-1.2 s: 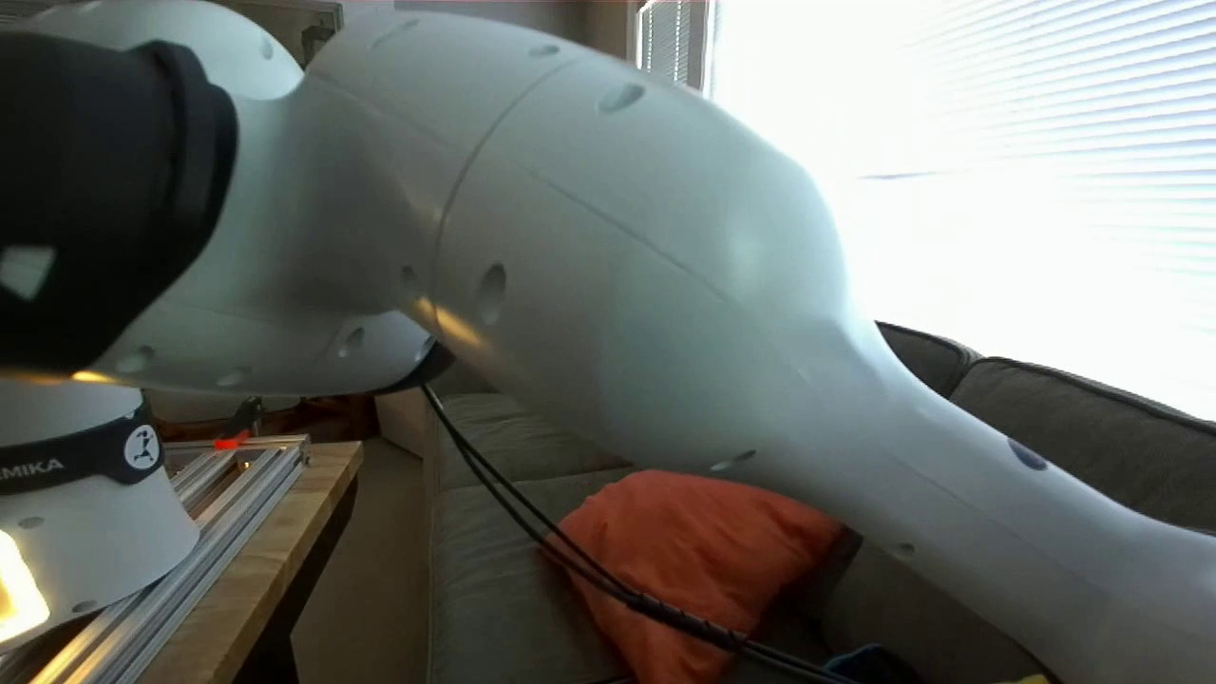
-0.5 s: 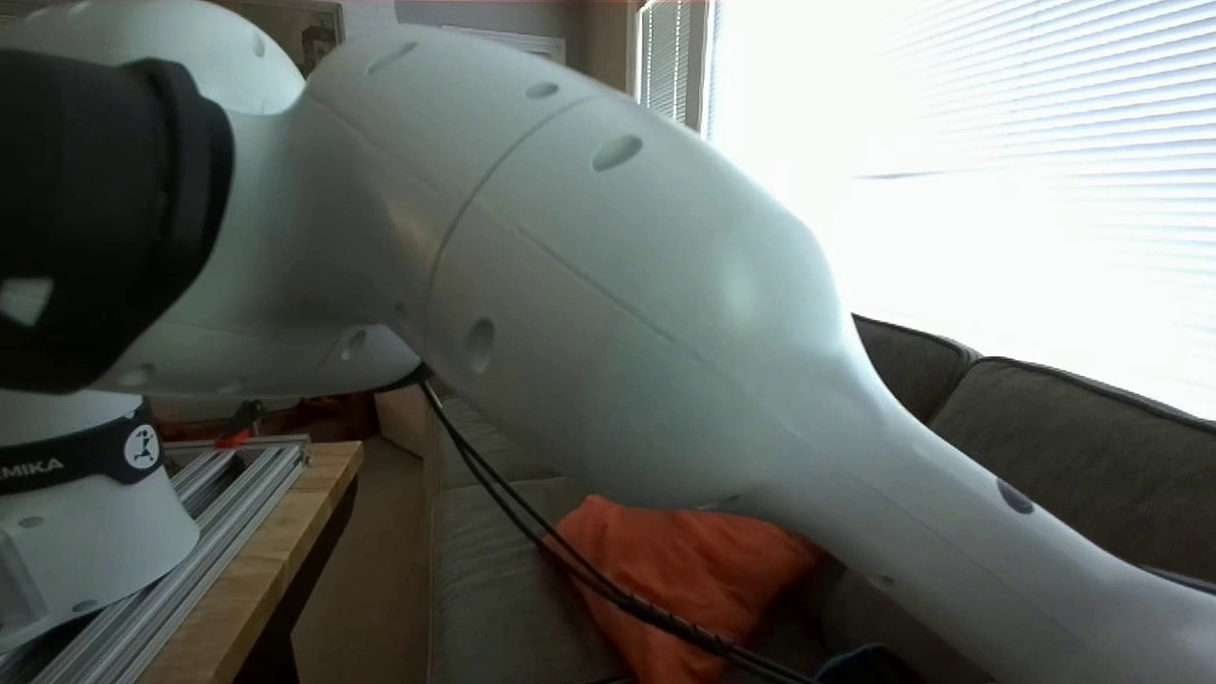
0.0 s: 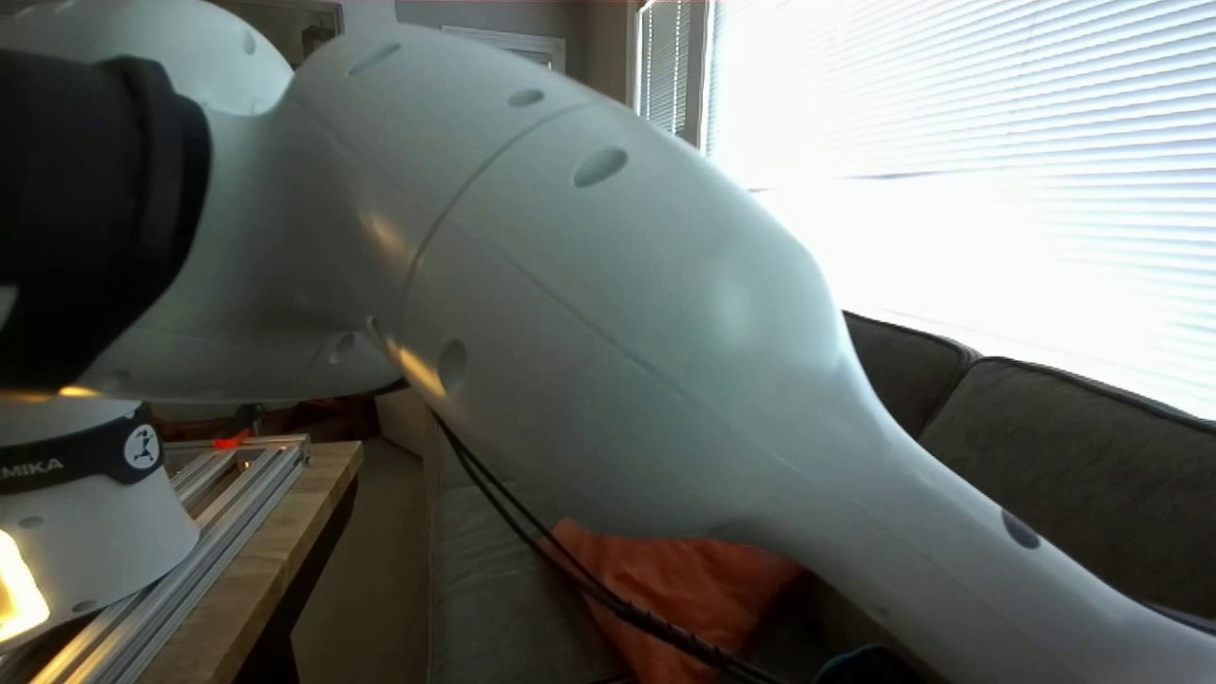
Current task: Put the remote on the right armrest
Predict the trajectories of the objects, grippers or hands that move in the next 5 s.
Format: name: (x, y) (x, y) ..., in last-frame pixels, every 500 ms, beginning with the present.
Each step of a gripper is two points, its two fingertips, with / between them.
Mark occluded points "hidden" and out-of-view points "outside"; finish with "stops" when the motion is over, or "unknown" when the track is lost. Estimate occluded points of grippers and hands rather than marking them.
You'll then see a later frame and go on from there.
gripper: outside outside outside outside outside outside outside (1188, 569)/(1105, 517) (1012, 568)/(949, 522) (973, 551)/(904, 508) (947, 572)/(882, 526)

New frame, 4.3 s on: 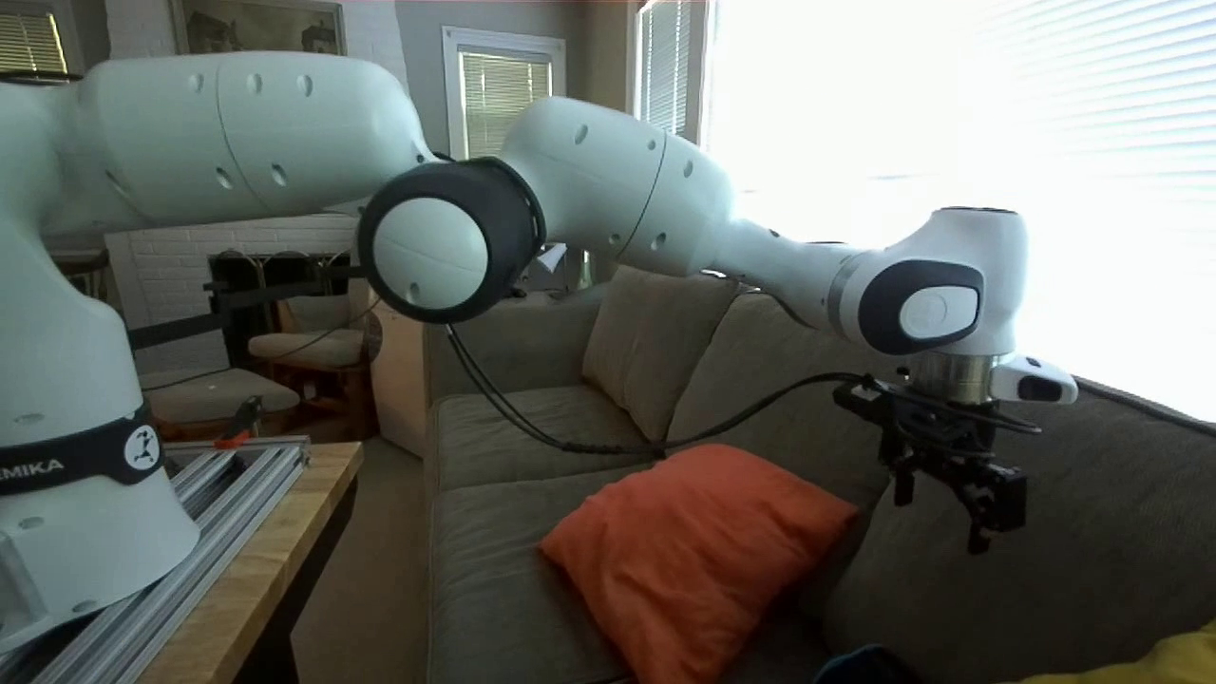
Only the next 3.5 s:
gripper: (975, 552)/(906, 508) (970, 558)/(900, 514) (873, 567)/(822, 526) (824, 561)/(781, 523) (848, 532)/(804, 500) (830, 497)/(782, 466) (770, 430)/(724, 401) (670, 387)/(638, 363)

